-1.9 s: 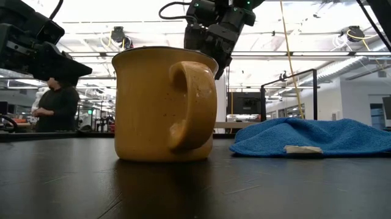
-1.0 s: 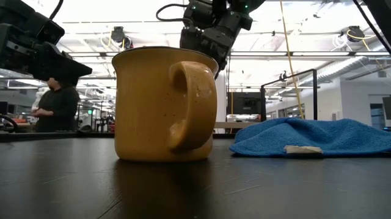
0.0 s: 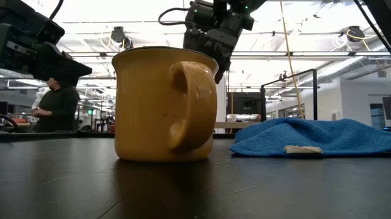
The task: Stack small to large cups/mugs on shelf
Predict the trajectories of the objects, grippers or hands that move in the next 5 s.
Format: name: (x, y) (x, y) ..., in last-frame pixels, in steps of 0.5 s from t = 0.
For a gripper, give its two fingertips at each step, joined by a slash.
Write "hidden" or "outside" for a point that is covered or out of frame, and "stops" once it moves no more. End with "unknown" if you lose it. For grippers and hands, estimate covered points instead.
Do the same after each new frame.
left gripper: (92, 71)/(90, 72) (92, 71)/(90, 72) (92, 71)/(90, 72) (92, 71)/(90, 72) (92, 71)/(90, 72) (92, 71)/(90, 72) (92, 71)/(90, 72) (92, 71)/(90, 72) (92, 71)/(90, 72) (93, 66)/(91, 68) (98, 45)/(96, 47)
right gripper: (202, 82)/(216, 84) (203, 79)/(216, 84) (208, 42)/(224, 43) outside outside (293, 8)/(302, 13) (300, 19)/(307, 24) (299, 42)/(308, 45) (303, 55)/(311, 58) (302, 49)/(310, 52) (302, 49)/(310, 52)

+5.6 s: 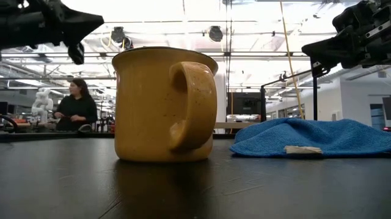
left gripper: (103, 19)/(102, 22) (143, 10)/(141, 12) (174, 2)/(173, 5) outside outside outside outside outside outside (325, 37)/(307, 57) (348, 30)/(329, 56)

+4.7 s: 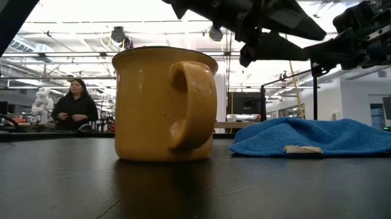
left gripper: (325, 37)/(307, 57) (365, 29)/(340, 58) (386, 13)/(363, 44) outside outside outside outside (148, 10)/(145, 12) (121, 35)/(119, 37) (114, 58)/(113, 60) (114, 62)/(112, 64)
right gripper: (302, 51)/(310, 54) (302, 52)/(310, 55) (301, 55)/(310, 57) (301, 56)/(310, 58) (301, 56)/(310, 59) (301, 58)/(310, 60) (301, 58)/(310, 60) (303, 57)/(311, 59) (307, 54)/(316, 56) (309, 49)/(320, 51) (329, 30)/(350, 30)

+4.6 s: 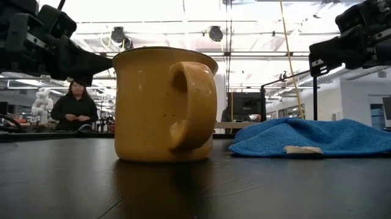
right gripper: (309, 48)/(321, 50) (334, 26)/(357, 26) outside outside outside outside outside outside outside (390, 73)/(390, 60) (390, 84)/(390, 72)

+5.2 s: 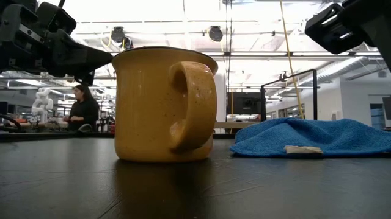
pale yellow mug: hidden hidden hidden (384, 37) (376, 40) (358, 47) (340, 55) (313, 62) (279, 45) (261, 56) (246, 75)
left gripper: (114, 57)/(112, 60) (114, 57)/(112, 60) (113, 58)/(112, 61) (113, 60)/(111, 62) (113, 60)/(111, 62) (113, 60)/(111, 62) (113, 60)/(111, 62) (113, 60)/(111, 62) (113, 60)/(111, 62) (113, 61)/(111, 64) (112, 70)/(111, 72)
right gripper: (390, 82)/(390, 72) (390, 71)/(390, 66) (388, 43)/(390, 40) (383, 15)/(390, 13) (374, 17)/(381, 15) (357, 27)/(363, 25) (340, 36)/(346, 35) (312, 46)/(317, 45) (280, 32)/(286, 32) (259, 41)/(264, 42) (245, 61)/(250, 62)

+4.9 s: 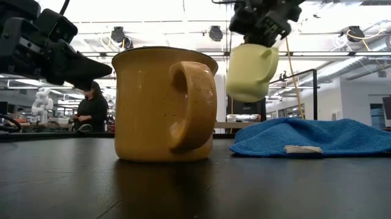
pale yellow mug: (251, 72) (233, 82) (229, 99) (231, 98) (228, 99) (224, 99) (223, 99) (224, 99) (225, 99) stops
right gripper: (250, 58)/(255, 59) (232, 69)/(236, 69) (227, 88)/(232, 89) (228, 86)/(233, 87) (224, 87)/(229, 87) (221, 85)/(227, 86) (220, 85)/(227, 86) (218, 81)/(227, 81) (215, 71)/(225, 70) (212, 61)/(223, 59) (223, 32)/(237, 33)

